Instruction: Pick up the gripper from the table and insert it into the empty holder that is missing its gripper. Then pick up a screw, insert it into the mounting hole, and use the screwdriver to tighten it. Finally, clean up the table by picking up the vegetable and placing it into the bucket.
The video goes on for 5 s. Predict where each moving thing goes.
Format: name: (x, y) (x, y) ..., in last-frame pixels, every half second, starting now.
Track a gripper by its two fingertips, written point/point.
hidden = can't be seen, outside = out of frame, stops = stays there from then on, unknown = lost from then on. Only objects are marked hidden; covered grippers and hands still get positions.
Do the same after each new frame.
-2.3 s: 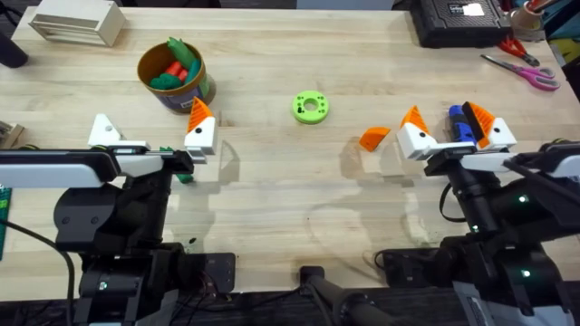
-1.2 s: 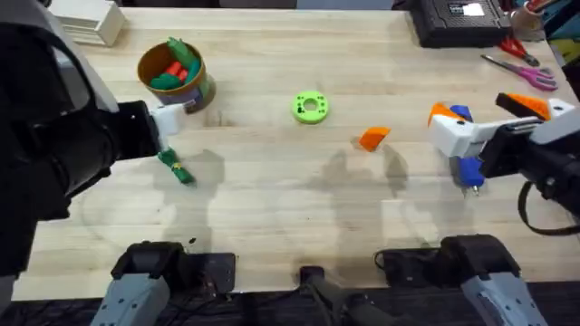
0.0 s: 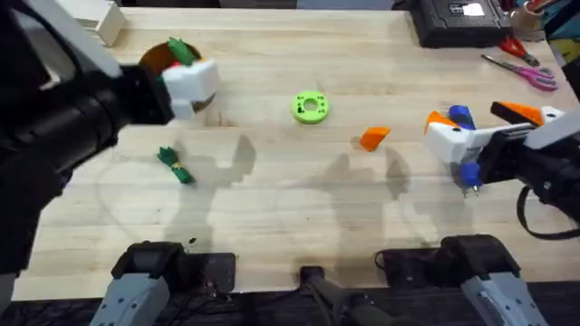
orange gripper finger piece: (373, 138) (373, 138) (373, 138) (373, 138) (373, 138) (373, 138) (373, 138) (373, 138) (366, 101) (285, 139) (259, 145)
left gripper: (104, 72)/(208, 71) (143, 88)/(238, 100) (183, 104)/(267, 129) (214, 116)/(291, 152) (217, 116)/(293, 154) (229, 121)/(301, 169) (238, 124)/(306, 179) stops
right gripper: (431, 111)/(494, 103) (431, 111)/(494, 103) (431, 111)/(494, 103) (431, 111)/(494, 103) (415, 111)/(469, 104) (381, 135)/(420, 120) (367, 148)/(391, 132) (370, 144)/(379, 136) (364, 98)/(367, 102) (288, 132)/(294, 139) (269, 132)/(274, 141)

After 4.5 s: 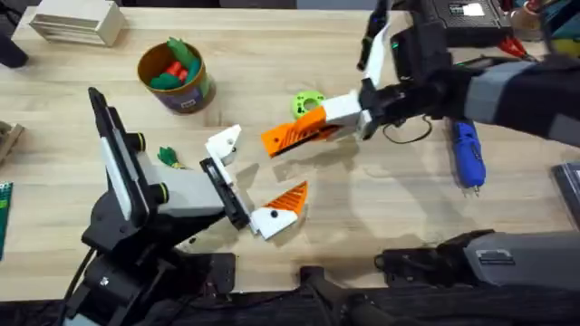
orange gripper finger piece: (285, 139) (259, 145) (250, 144) (242, 143) (239, 141) (242, 141) (247, 142) stops
left gripper: (239, 125)/(307, 180) (239, 125)/(307, 180) (237, 124)/(305, 177) (235, 124)/(303, 174) (232, 122)/(303, 172) (247, 126)/(304, 174) (275, 135)/(307, 181) stops
right gripper: (288, 132)/(294, 139) (269, 132)/(274, 141) (255, 131)/(261, 140) (242, 129)/(250, 139) (235, 126)/(244, 139) (234, 115)/(246, 130) (246, 99)/(261, 110) (279, 100)/(294, 92) (291, 112)/(302, 104) (297, 113)/(302, 108) (298, 116)/(302, 113)

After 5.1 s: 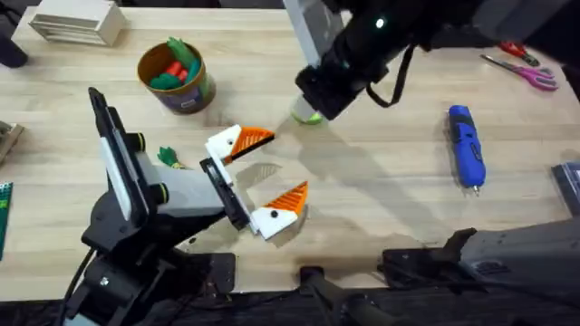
orange gripper finger piece: (247, 142) (247, 142) (247, 142) (247, 143) (247, 144) (247, 145) (247, 144) (247, 143) (251, 147) (260, 158) (265, 163)
small black screw: hidden hidden hidden hidden hidden (230, 143) hidden (231, 142) (234, 147) (241, 159) (245, 166)
left gripper: (275, 135)/(307, 181) (275, 135)/(307, 181) (275, 135)/(307, 181) (275, 135)/(308, 181) (275, 136)/(308, 181) (275, 136)/(308, 181) (275, 136)/(307, 181) (275, 135)/(307, 181) (278, 139)/(304, 176) (285, 150)/(295, 164) (289, 156)/(291, 158)
right gripper: (298, 118)/(302, 114) (231, 132)/(235, 129) (231, 139)/(235, 136) (230, 140)/(234, 137) (229, 142)/(233, 139) (227, 144)/(233, 139) (220, 151)/(241, 133) (244, 114)/(275, 91) (289, 130)/(323, 102) (344, 126)/(384, 118) (407, 114)/(456, 116)

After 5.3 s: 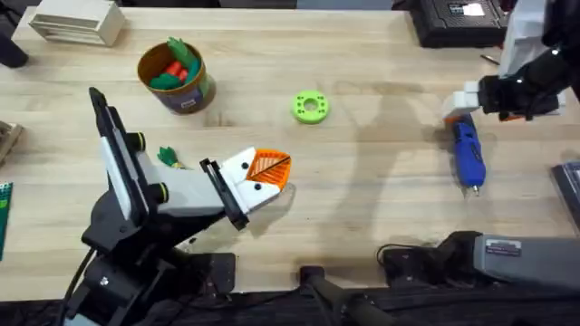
blue electric screwdriver: (467, 149) (467, 149) (464, 147) (499, 97) (454, 67) (337, 52) (263, 54) (249, 64) (235, 73) (229, 77) (229, 79)
right gripper: (446, 122)/(499, 120) (440, 132)/(479, 127) (444, 126)/(464, 126) (487, 70)/(507, 66) (450, 31)/(471, 24) (328, 6)/(346, 0) (242, 12)/(255, 3) (223, 32)/(241, 11) (204, 51)/(227, 19) (197, 59)/(222, 23) (197, 65)/(222, 27)

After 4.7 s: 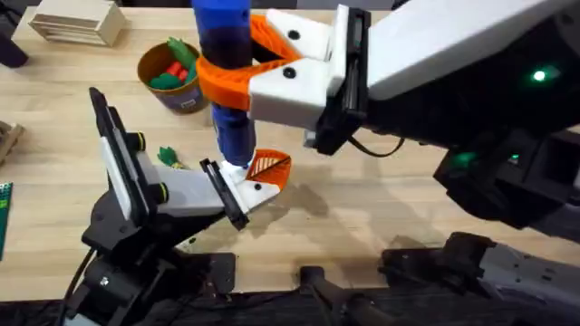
right gripper: (197, 59)/(222, 23) (198, 69)/(222, 30) (199, 73)/(223, 32) (203, 73)/(228, 31) (208, 70)/(234, 27) (206, 31)/(242, 12) (204, 0)/(250, 0) (203, 0)/(252, 0) (193, 2)/(247, 0) (193, 8)/(251, 0) (212, 0)/(262, 0)

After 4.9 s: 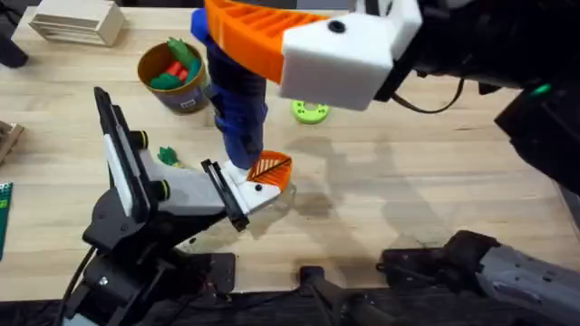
blue electric screwdriver: (235, 84) (237, 77) (237, 77) (234, 78) (233, 78) (205, 89) (195, 80) (245, 48) (356, 55) (391, 82) (386, 91)
right gripper: (205, 0)/(256, 0) (243, 0)/(285, 0) (216, 46)/(250, 5) (208, 44)/(235, 3) (211, 39)/(234, 2) (176, 71)/(201, 13) (160, 49)/(187, 3) (224, 8)/(244, 0) (334, 33)/(350, 15) (363, 78)/(374, 61) (354, 106)/(366, 76)

